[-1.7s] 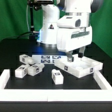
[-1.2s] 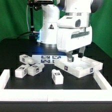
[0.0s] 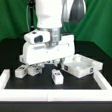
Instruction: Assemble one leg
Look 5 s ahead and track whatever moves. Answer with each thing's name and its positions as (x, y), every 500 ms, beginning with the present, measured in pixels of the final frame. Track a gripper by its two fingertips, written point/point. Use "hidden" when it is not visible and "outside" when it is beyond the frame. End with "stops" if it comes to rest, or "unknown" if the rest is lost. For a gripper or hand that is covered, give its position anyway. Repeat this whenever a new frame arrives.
white table leg with markers: (57, 76) (57, 76) (57, 76) (58, 76) (59, 76) (57, 65) (54, 51) (54, 51) (50, 51) (45, 55) (43, 58)
gripper: (43, 71)/(57, 68) (47, 79)/(63, 76) (47, 81)/(63, 77) (52, 81)/(68, 78) (56, 80)/(64, 79) (53, 71)/(60, 70) (51, 55)/(58, 54) (50, 50)/(57, 49) (48, 55)/(54, 55) (41, 57)/(47, 57) (40, 61)/(45, 61)

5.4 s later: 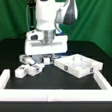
gripper: (43, 62)/(49, 61) (41, 62)/(50, 61) (42, 55)/(55, 53) (44, 59)/(57, 56) (51, 61)/(63, 58) (55, 70)/(68, 67) (55, 70)/(68, 67) (56, 70)/(69, 67) (64, 63)/(77, 59) (66, 71)/(77, 68) (67, 72)/(75, 70)

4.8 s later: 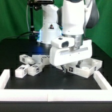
white square tabletop: (79, 65) (82, 66) (83, 63) (81, 56) (76, 57) (67, 63) (68, 68) (78, 81) (80, 81) (82, 82) (82, 82)
gripper: (65, 73)/(77, 69) (70, 71)/(73, 71) (71, 68)/(72, 67) (62, 54)/(63, 54) (60, 55)/(61, 55) (46, 64)/(47, 64) (46, 67)/(48, 67) (54, 82)/(55, 82) (57, 84)/(58, 84) (54, 83)/(61, 83) (52, 64)/(69, 63)

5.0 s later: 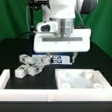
white table leg with markers: (45, 60) (45, 60) (45, 60) (45, 60) (45, 60) (45, 60) (45, 60) (46, 60) (46, 60) (48, 58) (54, 53)
gripper: (52, 64)/(69, 63) (54, 63)/(71, 63) (51, 56)/(65, 54) (46, 58)/(59, 55) (46, 55)/(59, 52) (42, 56)/(54, 53) (42, 57)/(54, 54) (39, 61)/(52, 58) (41, 61)/(51, 59) (45, 57)/(51, 56) (50, 46)/(56, 45)

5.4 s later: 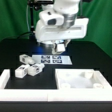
white table leg with markers: (59, 49) (63, 49) (69, 49) (76, 55) (85, 63) (96, 69) (103, 71) (101, 74) (100, 77) stops
gripper: (55, 47)/(62, 47) (64, 39)/(71, 39) (64, 45)/(72, 45) (74, 49)/(83, 49) (79, 56)/(88, 56) (86, 62)/(95, 62) (100, 63)/(108, 63) (96, 67)/(104, 66) (96, 71)/(104, 71) (96, 71)/(104, 71) (86, 72)/(104, 71)

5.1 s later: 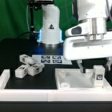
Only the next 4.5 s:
gripper: (85, 73)/(105, 71) (88, 73)/(108, 72) (95, 73)/(104, 72) (95, 72)/(104, 74) (97, 72)/(102, 75) (92, 72)/(110, 75) (90, 74)/(109, 74) (93, 74)/(104, 73) (95, 73)/(104, 74) (98, 73)/(104, 76)

